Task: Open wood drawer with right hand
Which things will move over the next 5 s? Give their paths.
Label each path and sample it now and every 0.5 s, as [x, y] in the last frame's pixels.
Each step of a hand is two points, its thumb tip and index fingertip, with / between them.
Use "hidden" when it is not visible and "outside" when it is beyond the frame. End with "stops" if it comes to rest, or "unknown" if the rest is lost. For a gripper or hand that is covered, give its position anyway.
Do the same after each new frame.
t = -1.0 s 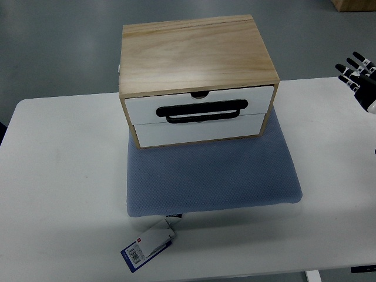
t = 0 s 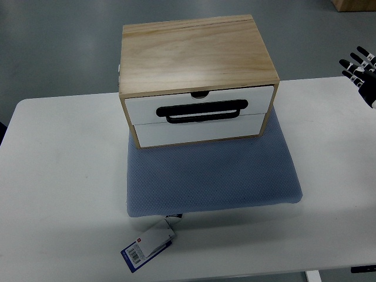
black and white robot hand: [340, 61]/[358, 48] [350, 55]/[367, 40] [366, 38]/[375, 23] outside outside outside [254, 22]/[214, 0] [228, 79]/[182, 38] [209, 121]/[166, 83] [199, 136]/[166, 102] [198, 141]/[169, 108]

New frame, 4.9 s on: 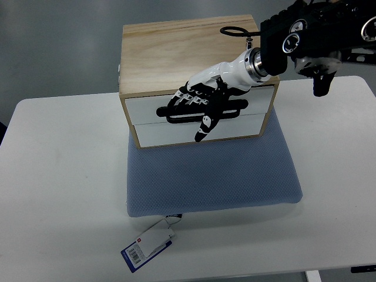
white-front wooden drawer with black handle: [200, 105] [200, 105] [200, 105] [201, 109] [201, 115] [202, 120] stops
black and white robot hand: [197, 140]/[168, 107] [201, 143]/[174, 110] [204, 145]/[178, 112] [211, 149]/[186, 116] [214, 161]/[184, 130] [217, 173]/[183, 144] [217, 171]/[183, 142] [217, 163]/[182, 134] [220, 153]/[181, 123] [227, 87]/[193, 48] outside

